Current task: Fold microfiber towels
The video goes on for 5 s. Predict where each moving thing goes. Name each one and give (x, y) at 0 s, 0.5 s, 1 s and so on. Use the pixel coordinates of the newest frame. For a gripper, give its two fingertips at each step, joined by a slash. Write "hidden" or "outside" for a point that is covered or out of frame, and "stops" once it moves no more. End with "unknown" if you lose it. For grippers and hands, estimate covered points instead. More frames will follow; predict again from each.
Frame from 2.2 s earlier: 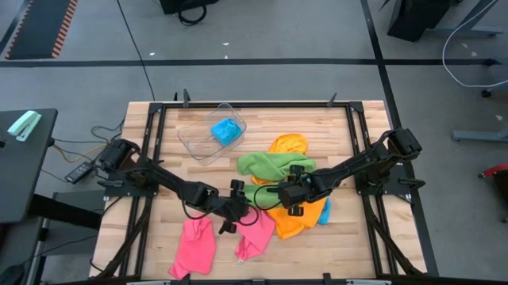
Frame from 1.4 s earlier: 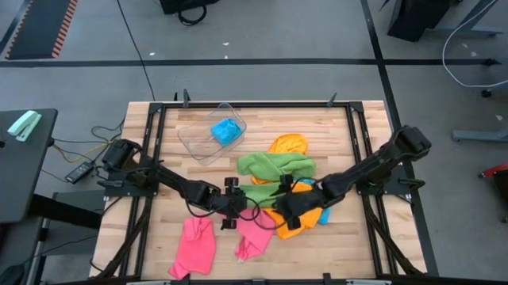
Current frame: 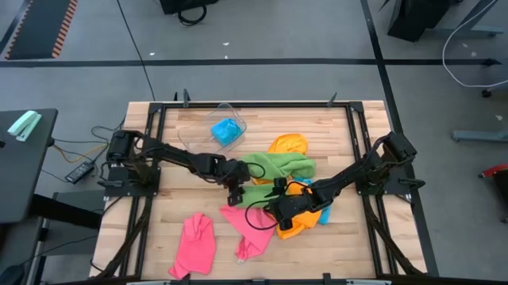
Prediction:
green microfiber towel: (260, 196) (258, 196) (257, 196) (256, 196) (254, 198) (252, 200) (247, 203) (243, 208) (240, 210) stops
robot's left gripper: (243, 183)/(244, 192) (243, 185)/(244, 191) (244, 189)/(244, 191) (240, 191)/(240, 193) (240, 194)/(240, 195) (237, 196)/(237, 197) (228, 203)/(228, 203) (222, 216)/(223, 218) (220, 214)/(222, 221) (243, 194)/(244, 206) (254, 189)/(254, 199)
robot's right gripper: (267, 211)/(265, 197) (276, 213)/(275, 199) (272, 214)/(269, 201) (262, 211)/(259, 197) (256, 199)/(254, 185) (254, 199)/(251, 185) (259, 194)/(257, 182) (260, 205)/(255, 192) (262, 213)/(258, 199) (260, 212)/(257, 198) (273, 204)/(271, 191)

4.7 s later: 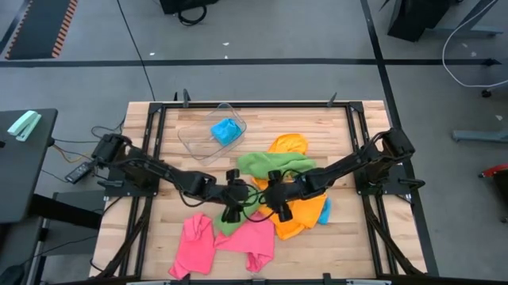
green microfiber towel: (237, 211) (235, 208) (233, 205) (234, 202) (234, 201) (234, 201) (234, 201) (234, 201) (234, 201) stops
robot's left gripper: (250, 191)/(251, 203) (250, 191)/(250, 200) (233, 182)/(234, 186) (233, 194)/(233, 196) (223, 207)/(221, 218) (225, 214)/(221, 227) (224, 214)/(219, 225) (223, 216)/(219, 226) (222, 216)/(219, 224) (220, 220)/(220, 221) (219, 224)/(219, 224)

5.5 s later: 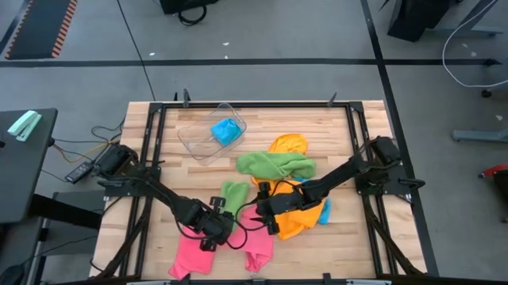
green microfiber towel: (233, 207) (235, 204) (237, 202) (241, 201) (245, 203) (247, 204) (248, 204) (248, 205) (248, 205) (249, 208) (253, 216)
pink microfiber towel: (249, 237) (250, 238) (252, 239) (254, 240) (255, 241) (255, 241) (254, 242) (254, 243) (252, 244) (250, 247) (250, 250)
robot's left gripper: (223, 226)/(223, 227) (226, 223)/(226, 224) (237, 223)/(237, 224) (244, 222)/(244, 223) (248, 224)/(248, 225) (248, 227)/(248, 230) (238, 237)/(237, 248) (237, 235)/(237, 241) (225, 248)/(225, 249) (222, 251)/(222, 257) (232, 235)/(230, 248)
robot's right gripper: (250, 219)/(248, 205) (248, 226)/(244, 212) (251, 225)/(247, 213) (251, 224)/(247, 212) (250, 225)/(246, 215) (250, 224)/(249, 221) (250, 223)/(249, 221) (250, 223)/(249, 221) (250, 223)/(249, 221) (251, 225)/(250, 223) (258, 235)/(257, 233)

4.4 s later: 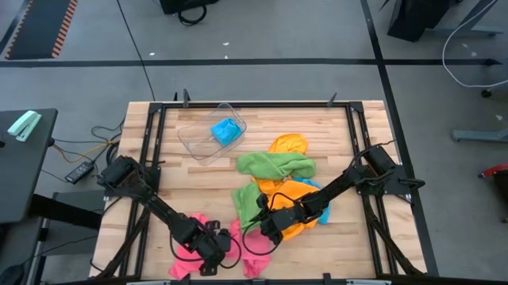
green microfiber towel: (248, 206) (252, 214) (255, 220) (256, 220) (256, 220) (256, 220) (255, 221) (254, 220) (253, 219) stops
robot's left gripper: (221, 252)/(221, 255) (228, 242)/(226, 254) (243, 211)/(243, 221) (248, 198)/(245, 208) (250, 201)/(246, 208) (252, 204)/(249, 209) (252, 207)/(251, 208) (242, 214)/(242, 214) (241, 216)/(241, 217) stops
robot's right gripper: (250, 223)/(250, 221) (256, 234)/(254, 232) (265, 241)/(263, 240) (265, 240)/(264, 239) (265, 240)/(264, 239) (265, 241)/(264, 239) (264, 239)/(263, 238) (263, 237)/(262, 235) (262, 235)/(261, 233) (260, 230)/(258, 228) (258, 229)/(257, 227)

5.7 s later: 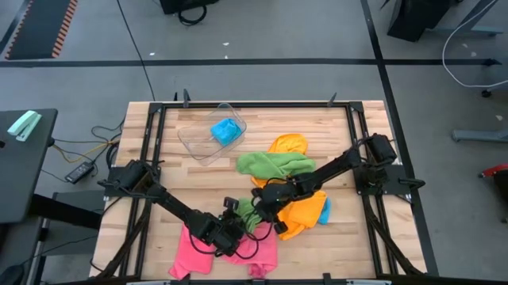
green microfiber towel: (248, 215) (247, 212) (246, 209) (246, 208) (247, 207) (247, 208) (249, 214) (251, 219) (254, 220) stops
robot's left gripper: (237, 218)/(236, 219) (238, 215)/(237, 216) (239, 214)/(239, 215) (240, 213)/(240, 215) (231, 217)/(230, 220) (233, 221)/(232, 223) (233, 223)/(233, 223) (243, 219)/(243, 220) (248, 216)/(248, 220) (250, 208)/(247, 213) (250, 207)/(247, 210)
robot's right gripper: (254, 224)/(253, 222) (251, 222)/(249, 220) (246, 215)/(245, 213) (242, 210)/(241, 208) (244, 210)/(243, 208) (244, 209)/(242, 205) (251, 221)/(249, 217) (263, 237)/(261, 234) (265, 241)/(261, 235) stops

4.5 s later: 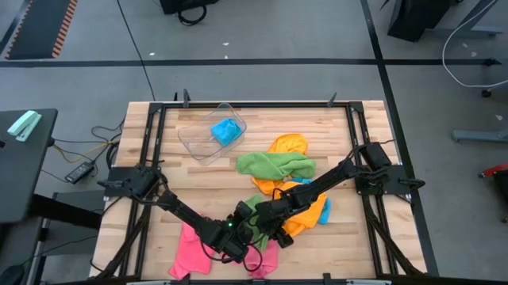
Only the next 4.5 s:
robot's left gripper: (250, 208)/(247, 213) (250, 207)/(247, 210) (250, 206)/(249, 208) (247, 213)/(247, 213) (242, 216)/(242, 217) (240, 219)/(239, 221) (239, 221)/(238, 225) (237, 225)/(236, 227) (253, 215)/(253, 218) (248, 217)/(250, 223)
robot's right gripper: (266, 242)/(261, 234) (267, 242)/(262, 234) (267, 244)/(262, 236) (265, 242)/(260, 234) (262, 237)/(258, 229) (262, 237)/(258, 229) (260, 235)/(256, 229) stops

